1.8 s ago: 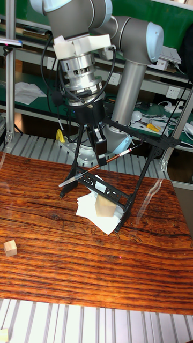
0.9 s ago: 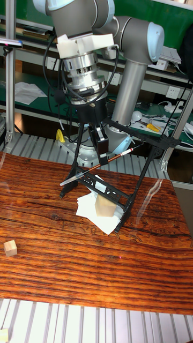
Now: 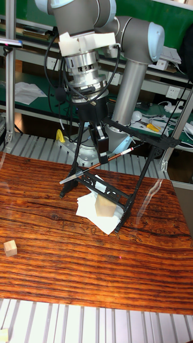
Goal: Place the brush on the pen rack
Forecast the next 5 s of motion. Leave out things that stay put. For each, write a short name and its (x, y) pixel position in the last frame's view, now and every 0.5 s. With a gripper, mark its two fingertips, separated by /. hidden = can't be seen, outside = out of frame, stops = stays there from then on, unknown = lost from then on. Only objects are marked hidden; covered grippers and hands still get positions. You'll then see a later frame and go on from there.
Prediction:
brown calligraphy brush with clear cap: (100, 164) (100, 164) (100, 165) (100, 167) (99, 168) (99, 174) (100, 183) (92, 226) (92, 236) (94, 237) (94, 237)
black two-finger gripper: (104, 163)/(102, 161) (105, 163)/(103, 161) (105, 164)/(103, 162) (104, 165)/(102, 163) (103, 167)/(102, 165) (102, 168)/(100, 166) (100, 168)/(98, 167) (100, 168)/(98, 167) (99, 168)/(98, 167) stops

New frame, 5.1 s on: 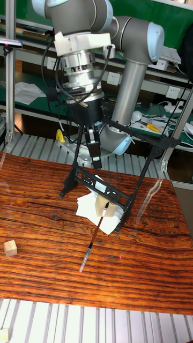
black two-finger gripper: (98, 168)/(97, 166) (85, 173)/(85, 172) (71, 179)/(73, 178) (65, 183)/(67, 182) (72, 188)/(74, 187) (79, 192)/(81, 192) (86, 195)/(88, 195) (90, 192)/(93, 192) (93, 190)/(95, 190) (95, 190)/(98, 189) (98, 189)/(100, 189)

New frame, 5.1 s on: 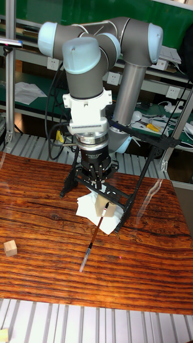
black two-finger gripper: (98, 189)/(100, 189) (99, 188)/(102, 188) (100, 189)/(102, 188) (100, 197)/(102, 197) (100, 205)/(102, 205) (100, 207)/(103, 207) (101, 209)/(104, 209) (102, 209)/(104, 209) (101, 208)/(103, 208) (100, 207)/(102, 207) (99, 206)/(101, 206)

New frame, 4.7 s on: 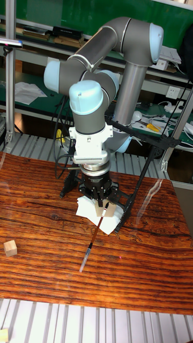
black two-finger gripper: (100, 206)/(102, 206) (99, 206)/(101, 206) (98, 206)/(100, 206) (97, 209)/(99, 209) (96, 208)/(99, 208) (95, 207)/(100, 208) (93, 209)/(104, 209) (94, 210)/(106, 211) (95, 213)/(107, 215) (97, 216)/(105, 217) (98, 216)/(102, 217)

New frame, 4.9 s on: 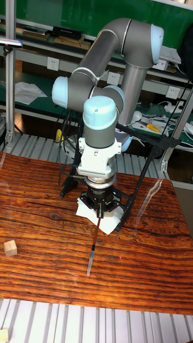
brown calligraphy brush with clear cap: (95, 239) (95, 234) (95, 228) (94, 223) (93, 220) (91, 221) (89, 223) (89, 226) (89, 228) (89, 230) (90, 231)
black two-finger gripper: (98, 217)/(102, 218) (97, 212)/(101, 212) (96, 206)/(101, 207) (95, 201)/(100, 201) (92, 199)/(97, 199) (89, 199)/(94, 200) (87, 202)/(92, 203) (87, 205)/(92, 206) (87, 207)/(92, 208) (87, 209)/(92, 209) (88, 210)/(93, 210)

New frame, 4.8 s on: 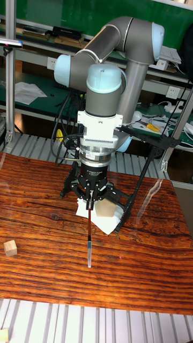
brown calligraphy brush with clear cap: (90, 231) (91, 231) (92, 232) (92, 233) (91, 235) (90, 242) (92, 245) (96, 245) (100, 242) (103, 239) (105, 237)
black two-finger gripper: (87, 209)/(92, 210) (89, 210)/(93, 211) (90, 211)/(95, 212) (91, 212)/(95, 213) (90, 214)/(95, 214) (89, 219)/(93, 219) (90, 220)/(95, 220) (94, 219)/(99, 219) (98, 217)/(103, 216) (101, 214)/(107, 213) (104, 212)/(109, 211)

